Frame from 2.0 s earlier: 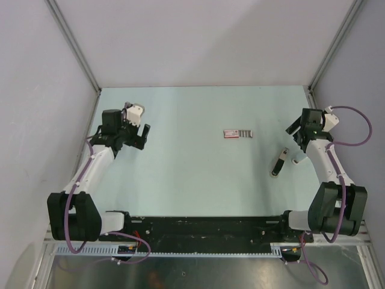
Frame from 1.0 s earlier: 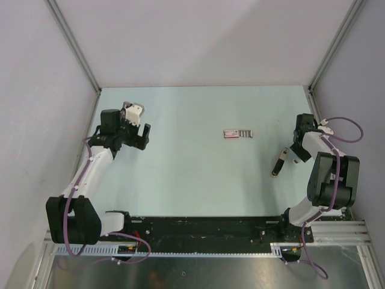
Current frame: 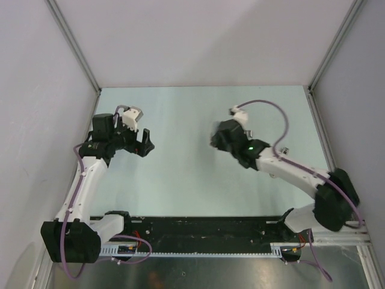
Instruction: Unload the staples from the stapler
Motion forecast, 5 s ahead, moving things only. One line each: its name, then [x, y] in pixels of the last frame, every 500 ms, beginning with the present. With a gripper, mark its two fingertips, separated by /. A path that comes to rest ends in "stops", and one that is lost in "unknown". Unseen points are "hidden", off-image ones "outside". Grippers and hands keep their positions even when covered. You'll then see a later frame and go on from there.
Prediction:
small white and blue stapler: [215, 132] [171, 139] [158, 148] [153, 150] [153, 150] [156, 150] [162, 154] [167, 158] hidden [153, 153] [143, 162]
robot's left gripper: [137, 137]/[153, 146] [145, 149]/[158, 160] [147, 155]/[158, 166] [146, 156]/[155, 165] [150, 164]/[152, 167] [148, 163]/[149, 164] [142, 155]/[142, 157] [149, 156]/[149, 157] [148, 145]/[158, 161] [120, 130]/[139, 137] [111, 133]/[131, 135]
robot's right gripper: [215, 138]/[219, 139] [173, 144]/[177, 145] [161, 153]/[164, 154] [156, 156]/[159, 157] [155, 158]/[159, 159] [155, 161]/[158, 162] [165, 163]/[168, 162] [174, 168]/[177, 166] [166, 157]/[169, 156] [159, 158]/[163, 156] [146, 169]/[150, 167]

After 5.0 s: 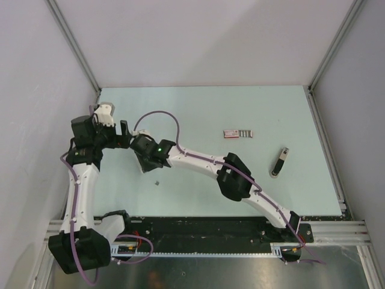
small white and blue stapler: [143, 163] [141, 175] [150, 162] stops
black and beige stapler: [280, 162] [280, 162] [280, 162] [280, 162] [280, 162] [278, 162] [255, 157] [215, 150] [190, 150] [184, 147] [185, 145]
robot's left gripper: [110, 133]/[131, 135] [111, 135]/[131, 137] [122, 139]/[141, 142] [139, 142]/[157, 149] [151, 142]/[167, 152] [150, 144]/[166, 154] [150, 144]/[166, 154] [163, 149]/[177, 159] [175, 159]/[185, 167] [178, 160]/[185, 165] [179, 161]/[181, 163]
robot's right gripper: [145, 170]/[150, 168] [141, 183]/[153, 178] [175, 145]/[194, 142] [258, 148]/[277, 155] [273, 161]/[289, 169] [275, 163]/[282, 166] [264, 161]/[269, 163] [215, 151]/[220, 152] [191, 149]/[196, 151] [184, 150]/[188, 152] [184, 150]/[189, 151]

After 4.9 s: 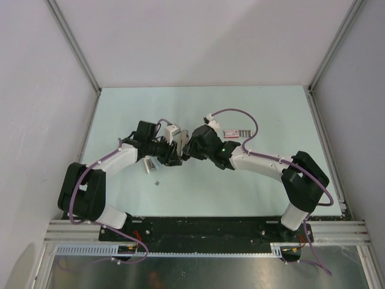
black and beige stapler: [185, 145] [186, 144] [190, 145] [196, 147] [199, 152] [201, 155] [203, 154] [217, 136] [247, 137] [274, 157] [277, 161]
robot's left gripper: [179, 161]/[182, 164] [178, 160]/[180, 161] [175, 157]/[176, 159] [176, 152]/[177, 154] [174, 148]/[175, 150] [173, 145]/[173, 146] [174, 144]/[175, 146] [194, 150]/[197, 158] [185, 147]/[195, 164] [165, 131]/[180, 146] [159, 133]/[174, 147]
robot's right gripper: [184, 150]/[189, 151] [184, 151]/[188, 152] [191, 154]/[195, 155] [199, 159]/[203, 159] [204, 166]/[208, 166] [209, 170]/[213, 169] [214, 172]/[218, 171] [209, 145]/[212, 146] [248, 140]/[253, 142] [276, 159]/[280, 162] [275, 160]/[283, 163]

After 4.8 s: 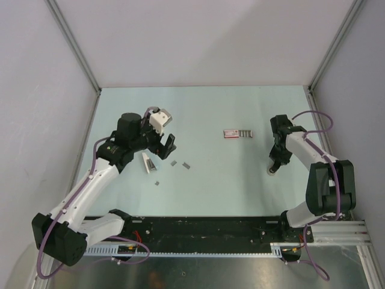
red and white staple box: [238, 134] [238, 134] [238, 134] [238, 134] [238, 134] [237, 135] [231, 141] [221, 156] [212, 174] [212, 180] [212, 182]
robot's left gripper: [160, 132]/[175, 146] [155, 133]/[170, 147] [149, 134]/[166, 147] [148, 135]/[164, 147] [147, 135]/[164, 147] [146, 134]/[163, 146] [145, 136]/[162, 149] [144, 138]/[161, 151] [144, 140]/[161, 153] [146, 141]/[161, 155] [157, 145]/[169, 162]
robot's right gripper: [277, 161]/[282, 163] [262, 144]/[275, 149] [243, 123]/[257, 129] [243, 116]/[256, 122] [243, 121]/[254, 126] [242, 130]/[252, 134] [238, 136]/[248, 139] [224, 152]/[234, 155] [217, 169]/[228, 172] [219, 173]/[230, 178] [227, 166]/[237, 170]

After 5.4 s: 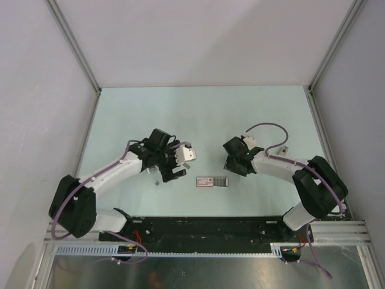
grey staple strip: [186, 166] hidden hidden hidden hidden hidden hidden [203, 120] [210, 121] stops
robot's left gripper: [174, 158]/[177, 177] [190, 154]/[186, 173] [191, 161]/[185, 174] [191, 163]/[187, 171] [190, 165]/[189, 170] [189, 167]/[189, 168] [203, 127]/[203, 129] [208, 118]/[208, 119] [212, 116]/[212, 116] [214, 120]/[213, 120] [214, 121]/[214, 121]
robot's right gripper: [228, 168]/[237, 171] [226, 149]/[236, 152] [226, 147]/[232, 148] [228, 148]/[232, 149] [227, 148]/[231, 149] [226, 147]/[230, 148] [227, 134]/[235, 135] [219, 130]/[225, 128] [209, 130]/[214, 127] [208, 127]/[211, 125] [209, 126]/[210, 125]

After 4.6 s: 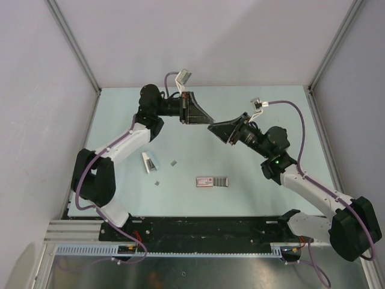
grey staple strip: [212, 123] [212, 123] [212, 124] [214, 138] [211, 157] hidden hidden hidden hidden hidden hidden
robot's left gripper: [214, 121]/[214, 121] [214, 121]/[214, 121] [214, 121]/[214, 121] [213, 120]/[213, 125] [196, 135]/[206, 144] [189, 145]/[198, 155] [190, 148]/[199, 158] stops
robot's right gripper: [209, 126]/[211, 125] [209, 126]/[210, 125] [207, 126]/[208, 126] [210, 133]/[211, 132] [210, 172]/[211, 172] [208, 187]/[210, 187] [214, 184]/[216, 184] [216, 184]/[218, 184] stops

